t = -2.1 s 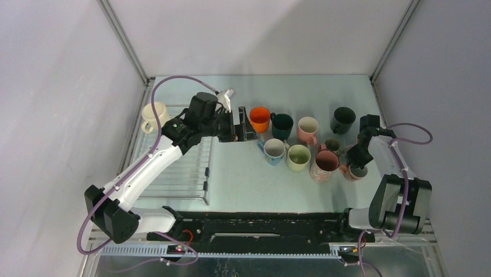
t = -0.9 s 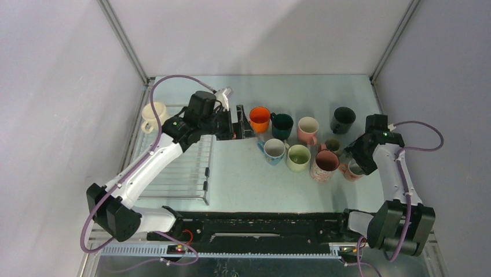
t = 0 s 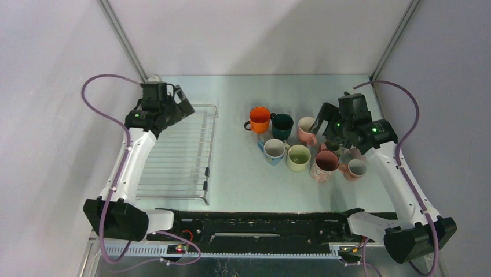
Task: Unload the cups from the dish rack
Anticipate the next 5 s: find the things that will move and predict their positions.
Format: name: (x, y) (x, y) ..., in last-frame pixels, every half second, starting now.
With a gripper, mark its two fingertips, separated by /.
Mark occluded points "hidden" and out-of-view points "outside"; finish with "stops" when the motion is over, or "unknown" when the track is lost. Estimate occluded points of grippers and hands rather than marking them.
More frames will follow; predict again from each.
robot's left gripper: (172, 120)/(191, 109) (140, 116)/(157, 102) (136, 109)/(153, 97) (139, 117)/(155, 105) (146, 122)/(160, 109) (149, 127)/(163, 113) (156, 129)/(171, 115) (162, 137)/(179, 126) (162, 141)/(174, 135) (160, 135)/(170, 131) (165, 131)/(167, 131)
robot's right gripper: (312, 130)/(333, 140) (294, 131)/(315, 136) (292, 134)/(313, 138) (290, 135)/(311, 138) (288, 137)/(309, 139) (285, 138)/(306, 140) (284, 139)/(305, 141) (284, 141)/(305, 143) stops

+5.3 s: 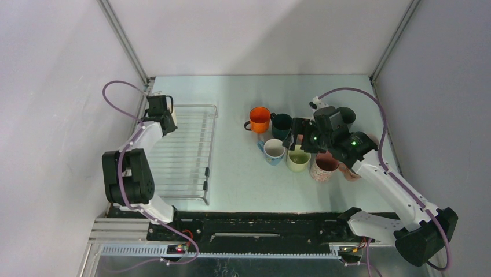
cream mug: (165, 116) (184, 110) (202, 103) (244, 100) (266, 96) (279, 94) (283, 99) (279, 109) (275, 116) (254, 138) (247, 162)
robot's left gripper: (167, 129)/(169, 128) (176, 127)/(178, 127) (199, 115)/(201, 115) (241, 112)/(243, 112) (266, 105)/(268, 104) (278, 109)/(279, 108) (283, 114)/(284, 112) (277, 127)/(283, 117) (230, 126)/(242, 121) (200, 108)/(217, 105) (199, 107)/(217, 104)
robot's right gripper: (284, 144)/(304, 145) (283, 142)/(303, 144) (281, 130)/(298, 134) (282, 116)/(294, 123) (282, 103)/(288, 111) (282, 95)/(284, 101) (281, 94)/(281, 95) (276, 105)/(276, 105) (271, 109)/(272, 110) (243, 135)/(245, 134) (236, 172)/(237, 171)

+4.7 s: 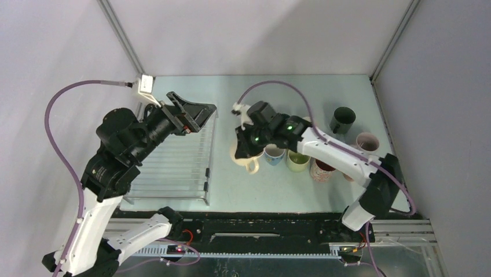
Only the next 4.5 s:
cream mug: (245, 154) (248, 169) (252, 172) stops
robot's left gripper: (197, 107)/(215, 104) (199, 107)/(218, 104) (201, 107)/(219, 104) (202, 106)/(221, 102) (204, 105)/(223, 102) (205, 106)/(223, 102) (205, 104)/(223, 101) (206, 104)/(225, 103) (217, 113)/(238, 113) (217, 114)/(238, 114)
robot's right gripper: (237, 156)/(239, 155) (240, 178)/(241, 176) (245, 178)/(246, 177) (247, 181)/(248, 179) (247, 181)/(249, 178) (245, 180)/(250, 173) (235, 167)/(249, 153) (263, 138)/(285, 131) (290, 130)/(313, 130) (292, 129)/(314, 129)

